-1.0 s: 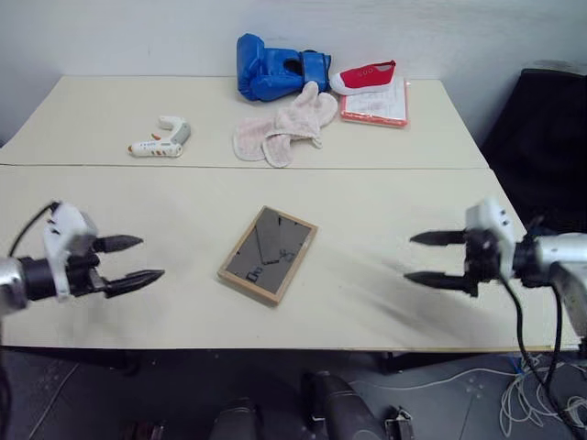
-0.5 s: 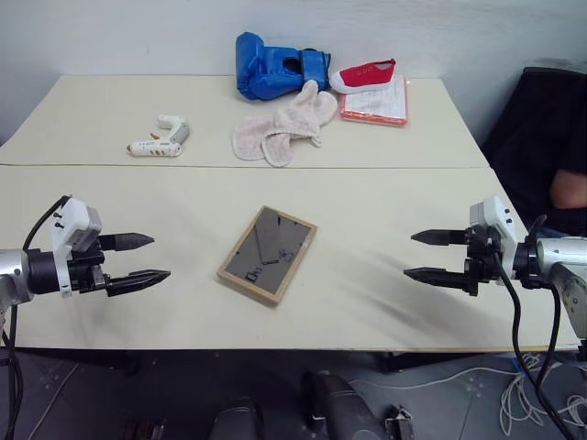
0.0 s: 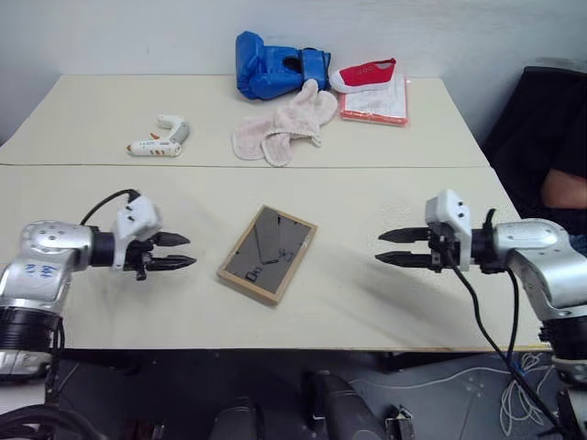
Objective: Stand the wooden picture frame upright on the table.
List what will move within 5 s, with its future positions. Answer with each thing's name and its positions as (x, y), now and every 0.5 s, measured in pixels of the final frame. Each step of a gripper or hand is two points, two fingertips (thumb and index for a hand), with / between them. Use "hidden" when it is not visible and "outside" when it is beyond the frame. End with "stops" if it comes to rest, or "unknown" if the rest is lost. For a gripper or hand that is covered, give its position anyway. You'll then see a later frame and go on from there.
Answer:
wooden picture frame: (269, 255) (278, 259) (284, 261) (284, 261) (283, 255) (280, 238) (278, 224) (278, 220) (275, 221) (271, 223) (268, 220)
left gripper: (197, 260)/(191, 241) (228, 278)/(225, 268) (240, 285)/(236, 278) (265, 275)/(257, 279) (293, 278)/(285, 283) (284, 268)/(276, 273) (280, 257)/(274, 263) (280, 254)/(274, 260) (279, 255)/(270, 258) (270, 255)/(255, 253) (247, 246)/(226, 230)
right gripper: (374, 257)/(377, 237) (340, 247)/(342, 239) (326, 246)/(328, 244) (324, 263)/(325, 260) (316, 263)/(317, 259) (317, 255)/(319, 241) (297, 247)/(301, 209) (301, 243)/(308, 193) (346, 229)/(351, 186) (318, 214)/(317, 191) (296, 198)/(291, 191)
human hand: outside outside (561, 274)/(559, 292) (568, 280)/(564, 298) (572, 284)/(569, 303) (564, 276)/(561, 294) (564, 276)/(562, 294) (565, 277)/(562, 294) outside outside (554, 257)/(560, 268)

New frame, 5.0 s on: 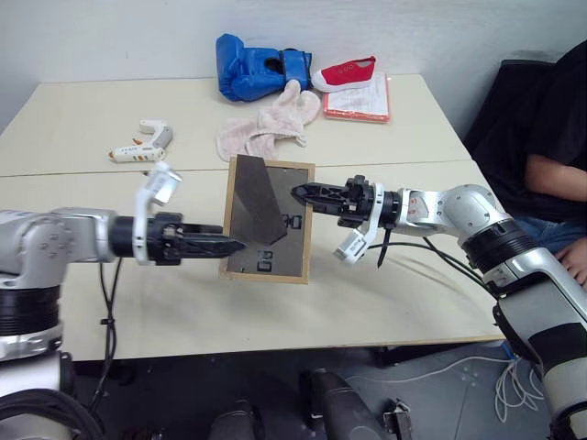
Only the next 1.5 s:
wooden picture frame: (268, 220) (274, 170) (278, 199) (286, 214)
left gripper: (247, 246)/(226, 230) (207, 247)/(184, 219) (211, 248)/(188, 216) (220, 246)/(200, 213)
right gripper: (296, 198)/(291, 191) (287, 204)/(292, 190) (287, 234)/(294, 223) (306, 262)/(314, 237)
human hand: (554, 257)/(560, 268) (558, 272)/(557, 289) stops

